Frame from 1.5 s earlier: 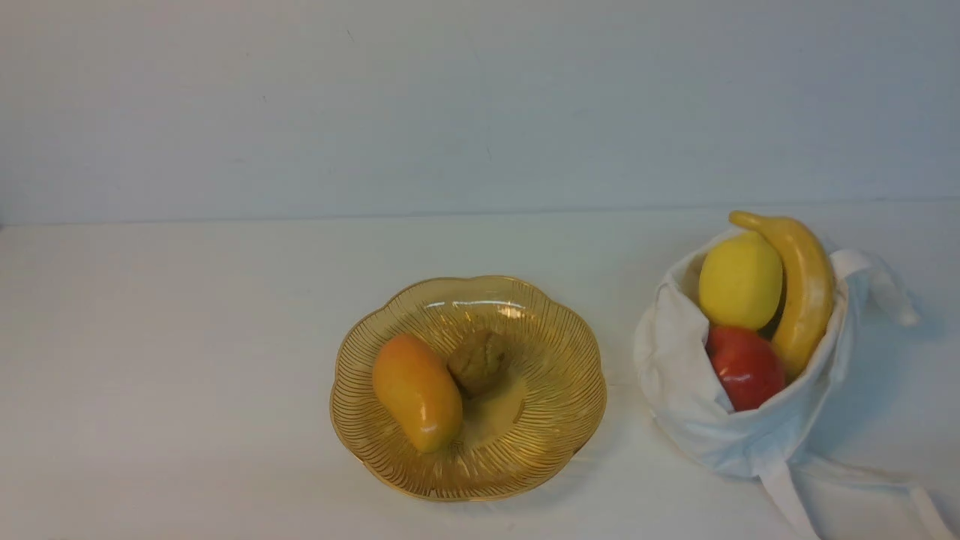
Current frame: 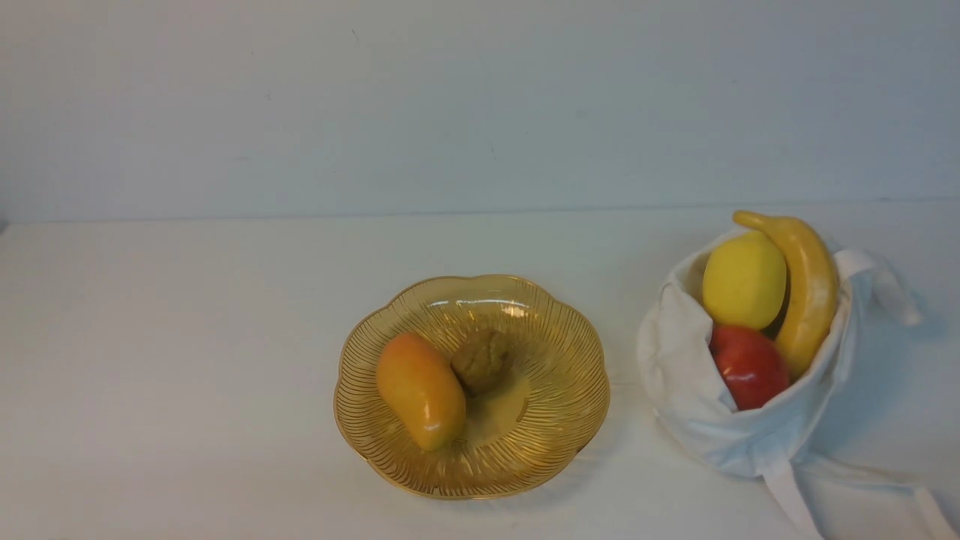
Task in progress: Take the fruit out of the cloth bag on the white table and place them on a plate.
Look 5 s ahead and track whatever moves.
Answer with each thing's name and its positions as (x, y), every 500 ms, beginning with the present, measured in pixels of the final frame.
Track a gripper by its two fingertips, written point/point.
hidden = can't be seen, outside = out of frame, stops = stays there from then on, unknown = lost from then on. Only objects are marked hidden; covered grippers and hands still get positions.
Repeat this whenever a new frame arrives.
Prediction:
yellow lemon: (746, 280) (746, 280) (746, 280) (746, 280) (746, 280) (743, 280) (734, 278) (708, 280) (602, 302) (517, 335) (515, 400)
robot's right gripper: outside outside outside outside (815, 255)/(817, 254) (746, 259)/(797, 255) (707, 283)/(774, 278) (709, 281)/(769, 277) (702, 199)/(768, 196) (497, 354)/(551, 329) (491, 400)/(549, 381)

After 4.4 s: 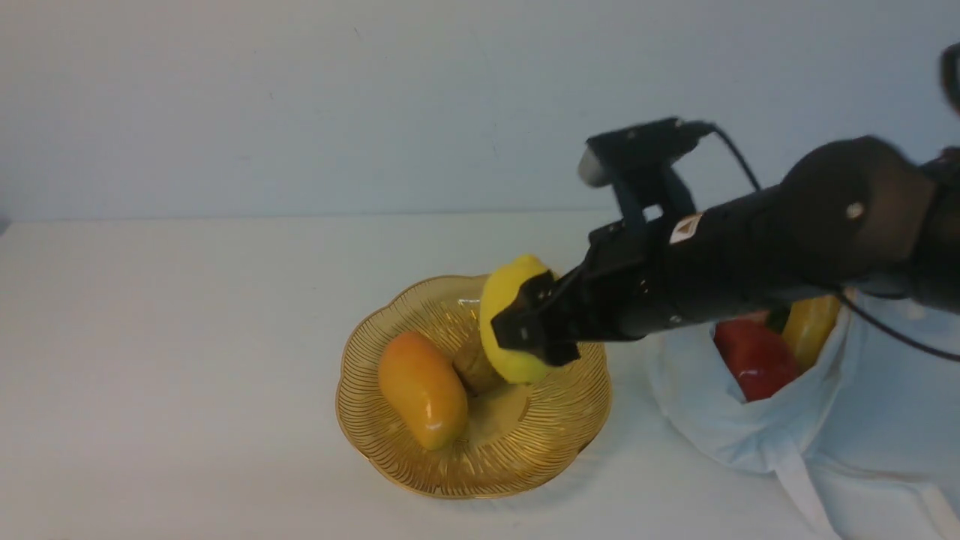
yellow lemon: (518, 320) (513, 395) (523, 422) (515, 422) stops
robot's right gripper: (510, 319)/(565, 293) (493, 399)/(547, 381) (497, 389)/(554, 366) (916, 166)/(916, 166) outside outside outside outside stops

